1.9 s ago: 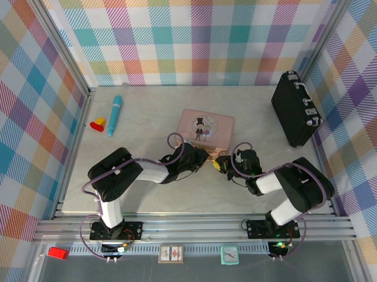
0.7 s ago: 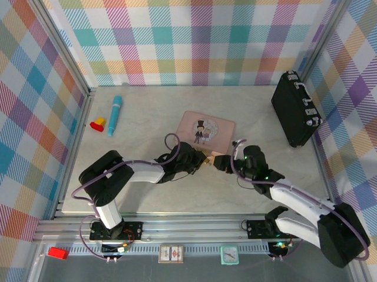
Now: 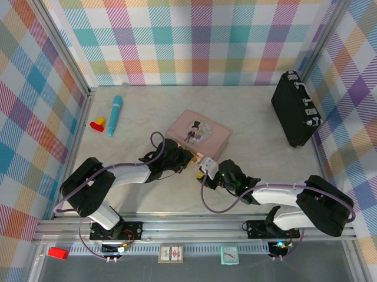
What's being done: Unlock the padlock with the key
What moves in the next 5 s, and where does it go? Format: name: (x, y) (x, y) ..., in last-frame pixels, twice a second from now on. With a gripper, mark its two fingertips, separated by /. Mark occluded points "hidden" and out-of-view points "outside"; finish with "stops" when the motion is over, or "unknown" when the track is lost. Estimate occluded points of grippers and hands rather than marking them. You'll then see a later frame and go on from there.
small metal key: (199, 164) hidden hidden hidden hidden hidden hidden (201, 169) (201, 169) (200, 171) (195, 173)
robot's left gripper: (192, 157)/(193, 156) (193, 160)/(193, 159) (193, 159)/(194, 158) (193, 159)/(194, 158) (194, 158)/(194, 157) (194, 158)/(195, 157) (195, 160)/(196, 159) (198, 163)/(199, 162) (199, 163)/(200, 162) (197, 162)/(198, 162) (190, 166)/(191, 165)
robot's right gripper: (198, 174)/(203, 166) (194, 168)/(198, 162) (195, 165)/(199, 160) (197, 164)/(200, 160) (198, 163)/(200, 160) (198, 163)/(200, 162) (198, 166)/(199, 166) (202, 169)/(202, 169) (203, 169)/(203, 169) (208, 164)/(216, 164) (210, 166)/(218, 166)

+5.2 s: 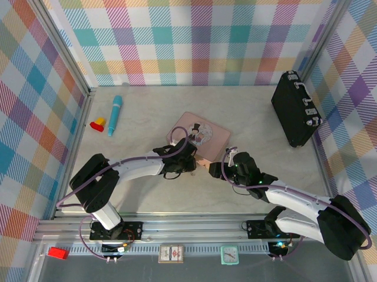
pink tin box: (199, 137) (199, 137) (199, 136) (201, 132) (201, 131) (201, 131) (201, 131) (202, 131) (203, 131) (205, 131) (211, 130)
brass padlock: (191, 166) (190, 164) (191, 162) (195, 159) (195, 159) (194, 159) (193, 159) (197, 159) (201, 159) (206, 159) (216, 156)
small metal key: (191, 174) (194, 173) (193, 171) (195, 168) (195, 167) (193, 167) (191, 167) (195, 168) (200, 168) (205, 168) (213, 164)
robot's left gripper: (186, 165)/(192, 165) (167, 150)/(182, 149) (161, 131)/(178, 127) (173, 135)/(188, 132) (172, 137)/(187, 133) (172, 137)/(186, 133) (170, 138)/(185, 133) (169, 138)/(184, 133) (167, 139)/(182, 133) (174, 144)/(188, 137) (187, 149)/(200, 142)
robot's right gripper: (210, 166)/(218, 166) (203, 170)/(210, 169) (193, 169)/(202, 167) (201, 157)/(210, 157) (192, 161)/(199, 161) (191, 160)/(198, 160) (190, 159)/(196, 159) (191, 160)/(195, 160) (200, 160)/(201, 160) (208, 159)/(209, 160) (218, 156)/(218, 156)

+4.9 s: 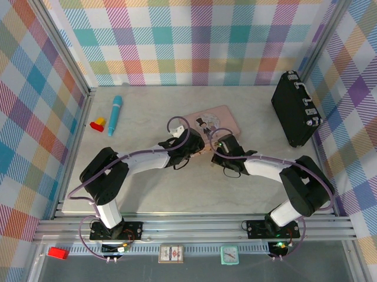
brass padlock: (215, 156) (219, 152) (222, 149) (224, 146) (224, 146) (228, 147) (229, 147) (227, 145) (227, 143) (232, 136) (240, 134)
small metal key: (212, 164) (215, 160) (218, 155) (220, 153) (221, 153) (226, 155) (228, 155) (224, 152) (224, 149) (228, 142) (236, 142)
robot's left gripper: (186, 148)/(199, 142) (191, 149)/(204, 143) (192, 150)/(205, 143) (192, 148)/(206, 142) (190, 144)/(207, 137) stops
robot's right gripper: (217, 157)/(218, 157) (220, 154)/(221, 154) (224, 149)/(225, 149) (229, 147)/(229, 147) (226, 147)/(226, 148) (233, 148)/(233, 148) (233, 147)/(233, 147) (230, 145)/(230, 145) (231, 142)/(231, 142) (234, 136)/(234, 137) (242, 136)/(242, 136)

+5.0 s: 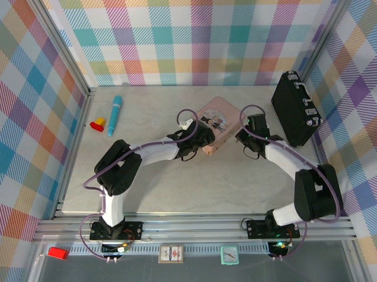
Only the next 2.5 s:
brass padlock: (240, 134) (232, 160) (231, 166) (232, 167) stops
small metal key: (236, 142) (229, 167) (229, 174) (231, 175) (233, 175) (234, 176)
robot's left gripper: (192, 143)/(208, 135) (175, 148)/(194, 145) (149, 151)/(170, 149) (133, 154)/(156, 151) (111, 143)/(134, 136) (115, 142)/(137, 140)
robot's right gripper: (242, 136)/(242, 136) (234, 159)/(234, 159) (232, 166)/(233, 167) (235, 163)/(243, 167) (249, 137)/(270, 140) (246, 141)/(267, 140)

